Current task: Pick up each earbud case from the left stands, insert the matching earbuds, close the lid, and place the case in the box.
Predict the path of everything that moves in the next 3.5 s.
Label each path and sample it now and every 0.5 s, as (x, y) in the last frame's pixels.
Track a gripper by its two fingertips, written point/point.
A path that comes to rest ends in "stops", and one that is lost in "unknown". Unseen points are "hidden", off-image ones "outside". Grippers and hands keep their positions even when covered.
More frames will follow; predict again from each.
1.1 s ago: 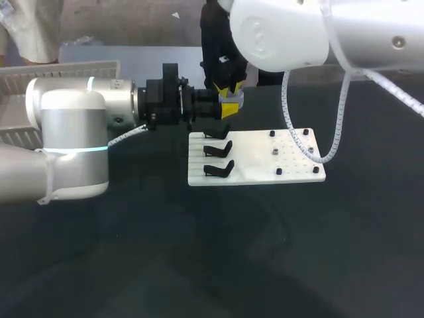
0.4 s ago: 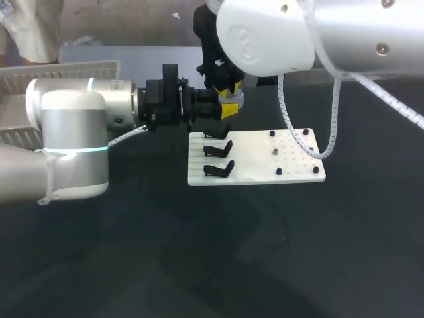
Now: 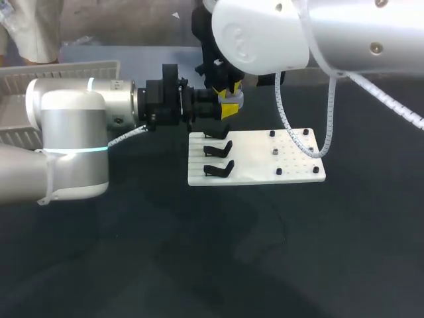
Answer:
lavender earbud case: (231, 97) (233, 97) (231, 96) (231, 96) (231, 97) (221, 96) (170, 83) (118, 70)
robot's left gripper: (235, 97)/(236, 105) (236, 97)/(237, 104) (235, 97)/(236, 104) (235, 97)/(236, 104) (235, 97)/(236, 104) (235, 97)/(236, 104) (210, 82)/(211, 90) (127, 63)/(130, 70)
robot's right gripper: (221, 94)/(228, 90) (217, 95)/(231, 86) (213, 80)/(229, 72) (224, 69)/(240, 64) (226, 83)/(243, 78) (229, 80)/(252, 76) (266, 85)/(310, 85) (267, 111)/(312, 113)

